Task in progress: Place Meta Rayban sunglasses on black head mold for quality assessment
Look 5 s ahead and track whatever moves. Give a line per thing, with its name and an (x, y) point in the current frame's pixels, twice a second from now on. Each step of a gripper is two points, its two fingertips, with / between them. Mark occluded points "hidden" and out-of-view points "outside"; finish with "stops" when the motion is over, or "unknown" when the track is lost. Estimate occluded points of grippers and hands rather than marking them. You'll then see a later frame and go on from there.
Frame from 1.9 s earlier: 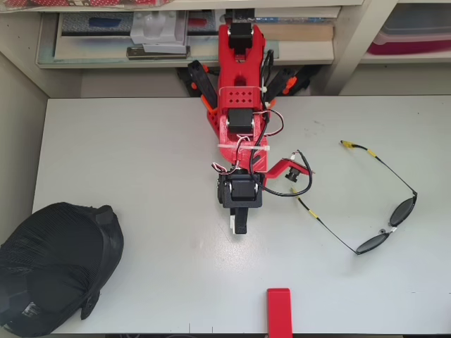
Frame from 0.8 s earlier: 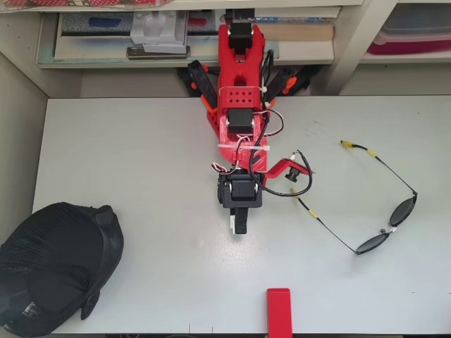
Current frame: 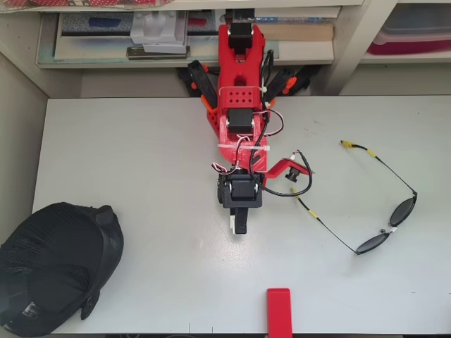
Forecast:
robot gripper: (233, 232)/(241, 233) (233, 232)/(241, 233) (233, 232)/(241, 233) (233, 232)/(241, 233) (233, 232)/(241, 233) (233, 232)/(241, 233) (232, 232)/(239, 233) (243, 231)/(250, 231) (264, 226)/(271, 226) (296, 225)/(302, 227) (358, 232)/(363, 236)

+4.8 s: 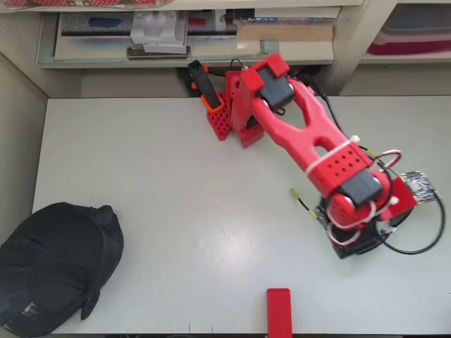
black sunglasses with yellow tips: (365, 204) (365, 204) (365, 204) (365, 204) (365, 204) (365, 204) (366, 202) (367, 195) (347, 203) (357, 218) (364, 234)
robot gripper: (342, 231)/(347, 234) (381, 232)/(387, 237) (387, 222)/(397, 231) (386, 217)/(399, 229) (388, 213)/(401, 225) (387, 214)/(400, 226) (387, 217)/(397, 227) (384, 222)/(388, 226) (360, 229)/(363, 233) (352, 244)/(352, 249) (339, 248)/(335, 251)

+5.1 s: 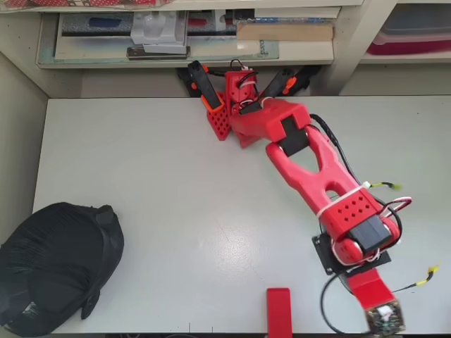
black sunglasses with yellow tips: (365, 238) (354, 237) (356, 239) (354, 239) (354, 237) stops
robot gripper: (335, 247)/(331, 249) (331, 224)/(328, 222) (336, 218)/(333, 215) (335, 217)/(332, 214) (335, 217)/(330, 212) (337, 218)/(328, 209) (337, 217)/(326, 210) (337, 216)/(324, 211) (336, 210)/(325, 210) (334, 199)/(330, 208) (331, 189)/(335, 205)

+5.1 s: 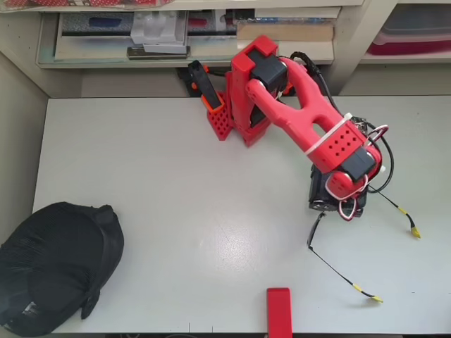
black sunglasses with yellow tips: (354, 234) (354, 234) (354, 234) (351, 235) (348, 235) (351, 237) (356, 239) (355, 242) (355, 242) (355, 243) (357, 245)
robot gripper: (330, 187)/(335, 204) (329, 199)/(341, 213) (327, 199)/(338, 212) (324, 196)/(336, 209) (324, 195)/(336, 208) (326, 197)/(335, 208) (329, 200)/(334, 206) (324, 194)/(334, 208) (329, 198)/(340, 212) (331, 202)/(341, 214) (333, 206)/(341, 216)

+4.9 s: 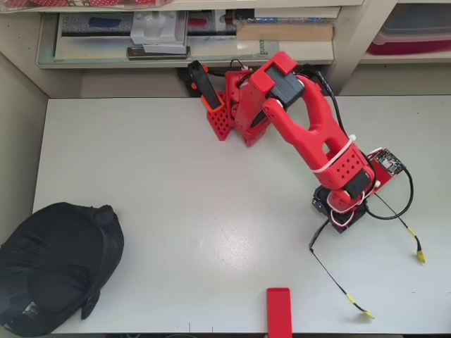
black sunglasses with yellow tips: (354, 244) (368, 250) (362, 248) (354, 244) (331, 237) (261, 224) (182, 205) (133, 198) (134, 190) (144, 184) (145, 188)
robot gripper: (331, 204)/(340, 215) (342, 215)/(346, 220) (343, 212)/(346, 216) (341, 207)/(343, 211) (330, 195)/(331, 199) (277, 183)/(275, 188) (214, 171)/(211, 175) (168, 168)/(164, 171) (167, 161)/(163, 165) (177, 156)/(173, 160) (177, 161)/(173, 165)

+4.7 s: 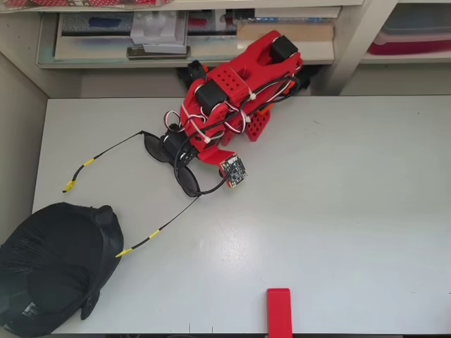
black sunglasses with yellow tips: (142, 187) (147, 189) (136, 192) (124, 197) (110, 208) (104, 216) (99, 221) (89, 230) (84, 235) (81, 236) (78, 238)
robot gripper: (175, 159)/(171, 163) (178, 163)/(173, 166) (167, 165)/(163, 169) (156, 169)/(152, 172) (143, 178)/(139, 182) (136, 186)/(131, 189) (131, 191)/(127, 195) (122, 199)/(118, 203) (118, 203)/(113, 207) (116, 204)/(111, 208) (113, 206)/(109, 210)

